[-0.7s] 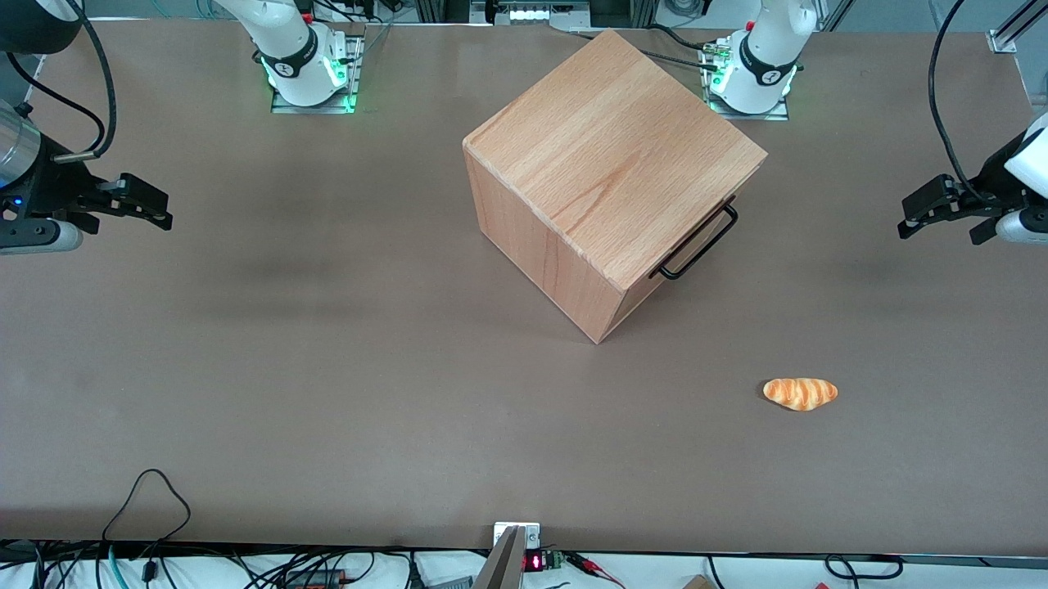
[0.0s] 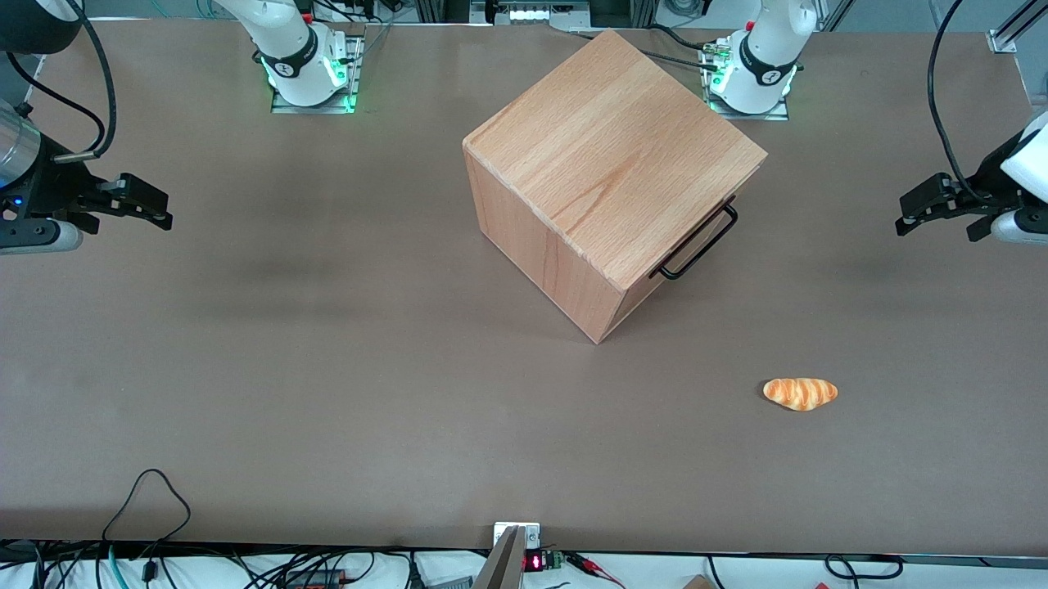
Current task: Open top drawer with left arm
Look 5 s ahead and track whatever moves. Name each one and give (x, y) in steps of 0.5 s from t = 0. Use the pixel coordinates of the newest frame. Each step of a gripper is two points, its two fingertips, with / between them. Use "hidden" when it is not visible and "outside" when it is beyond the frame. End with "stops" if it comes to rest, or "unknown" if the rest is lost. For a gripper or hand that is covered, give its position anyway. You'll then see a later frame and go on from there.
wooden top drawer with black handle: (624, 198) (624, 198) (624, 198) (624, 198) (624, 198) (624, 198) (624, 198) (632, 205) (673, 237) (713, 269) (738, 288)
gripper: (900, 229)/(966, 235) (878, 230)/(941, 238) (778, 240)/(829, 260) (737, 232)/(777, 264) (715, 226)/(753, 259) (713, 227)/(750, 260) (707, 233)/(744, 266) (711, 241)/(746, 274) (763, 278)/(803, 308) (806, 302)/(852, 328) (855, 325)/(907, 346)

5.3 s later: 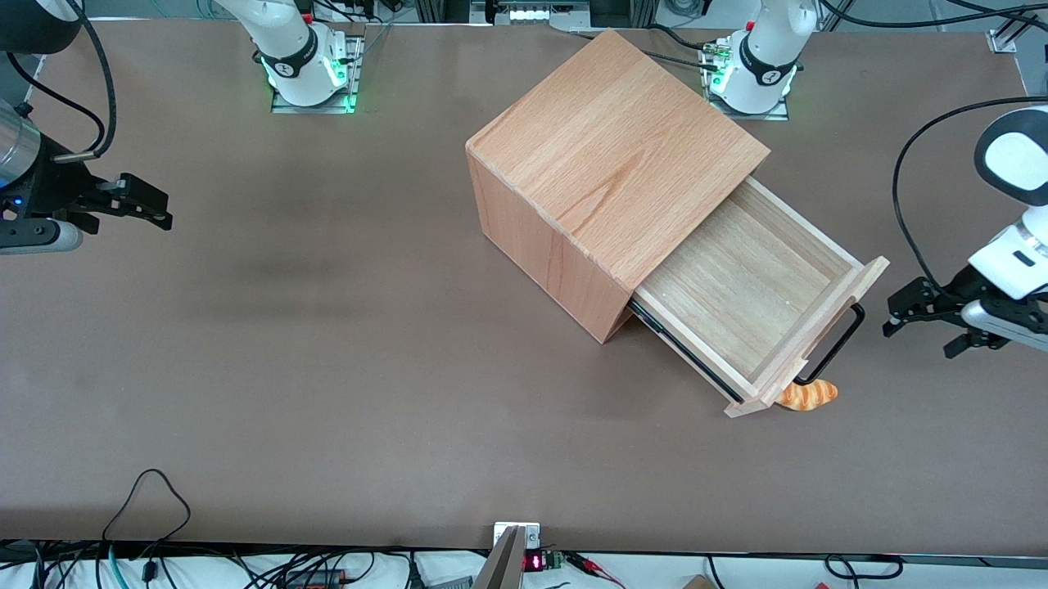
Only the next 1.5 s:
gripper: (887, 332)/(943, 352) (899, 304)/(955, 322) (927, 237)/(990, 246) (918, 212)/(981, 215)

